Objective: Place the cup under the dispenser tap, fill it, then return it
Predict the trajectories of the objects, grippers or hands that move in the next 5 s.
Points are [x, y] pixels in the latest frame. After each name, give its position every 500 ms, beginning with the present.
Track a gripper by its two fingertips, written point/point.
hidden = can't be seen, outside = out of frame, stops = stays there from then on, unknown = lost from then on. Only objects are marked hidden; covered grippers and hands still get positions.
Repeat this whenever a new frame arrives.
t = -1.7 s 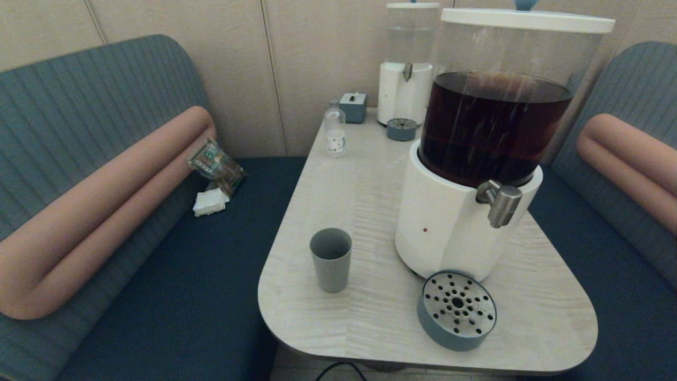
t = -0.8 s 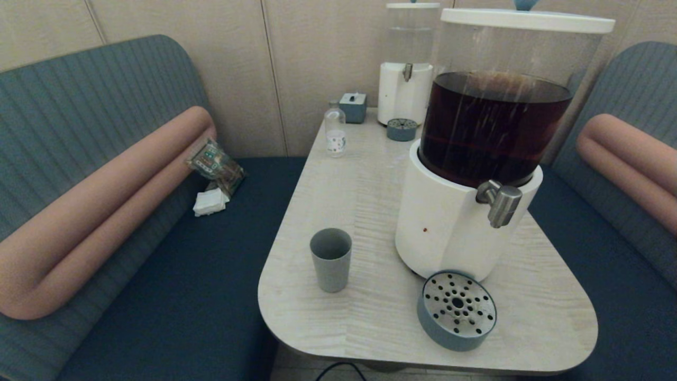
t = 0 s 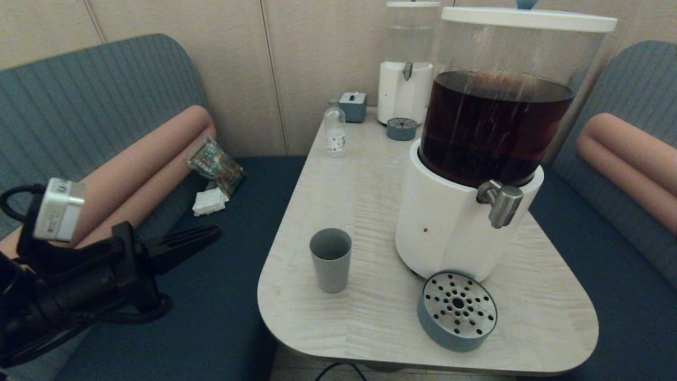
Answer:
grey cup: [331, 259] [331, 259] [331, 259] [331, 259] [331, 259] [331, 259] [331, 259] [333, 254] [336, 249] [336, 245] [340, 252]
robot's left gripper: [213, 225]/[213, 225] [243, 246]/[243, 246] [256, 240]/[256, 241] [269, 242]/[272, 246] [269, 249]/[280, 271] [281, 242]/[294, 270] [309, 241]/[321, 273] [322, 235]/[335, 266] [331, 229]/[348, 259] [336, 231]/[348, 251] [342, 243]/[353, 262]

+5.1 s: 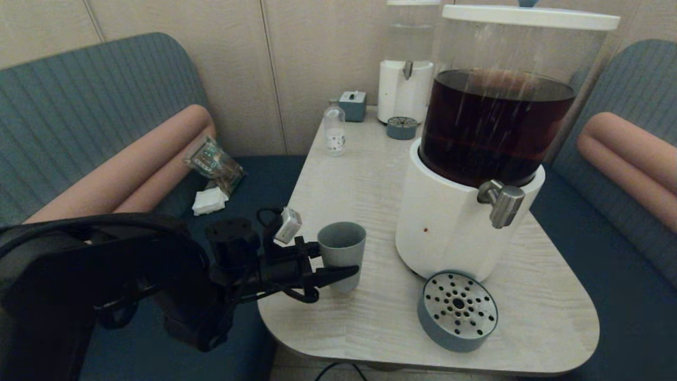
grey cup: [342, 255] [389, 245] [427, 249] [456, 258] [464, 271] [467, 274] stops
robot's left gripper: [345, 243]/[355, 263] [395, 224]/[413, 251] [431, 226]/[452, 253] [453, 241]/[473, 268] [459, 257]/[479, 285] [459, 259]/[478, 286] [458, 259]/[483, 294] [456, 255]/[487, 297] [452, 257]/[485, 302] [441, 257]/[474, 302] [422, 256]/[454, 300]

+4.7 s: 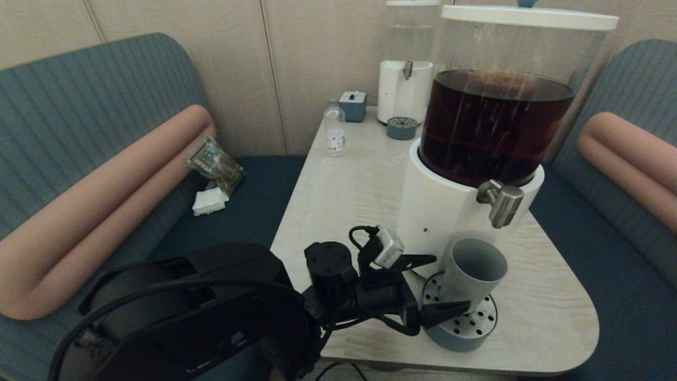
robot's left gripper: [432, 255]/[465, 298] [407, 255]/[440, 301] [355, 242]/[394, 279] [268, 189]/[295, 194] [151, 152]/[152, 152] outside outside outside outside outside outside

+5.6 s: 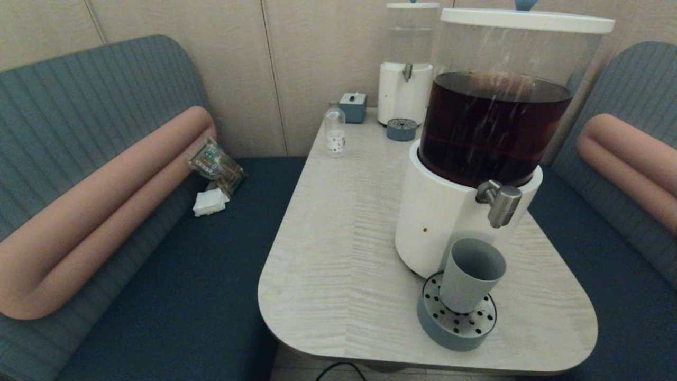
robot's right gripper: outside outside outside outside outside [630, 182]/[631, 182] [563, 174]/[564, 174] [550, 181]/[551, 181] [532, 175]/[534, 175] [524, 177]/[525, 177] [515, 183]/[516, 183]

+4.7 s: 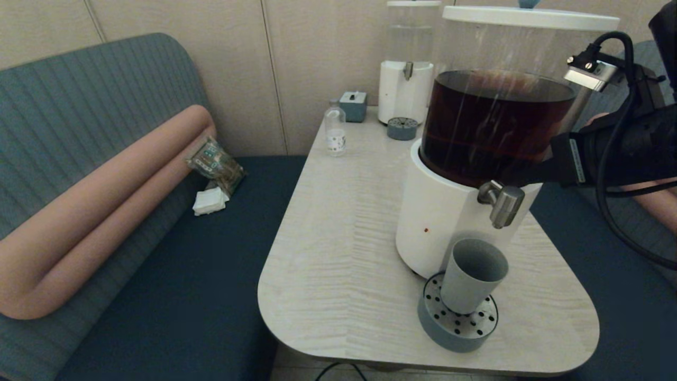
robot's right gripper: [519, 179]/[520, 179] [511, 183]/[512, 183] [505, 186]/[506, 186] [500, 191]/[501, 191] [492, 194]/[493, 194] [492, 195]/[493, 195] [502, 175]/[502, 175] [533, 173]/[534, 172] [671, 154]/[673, 154] outside outside

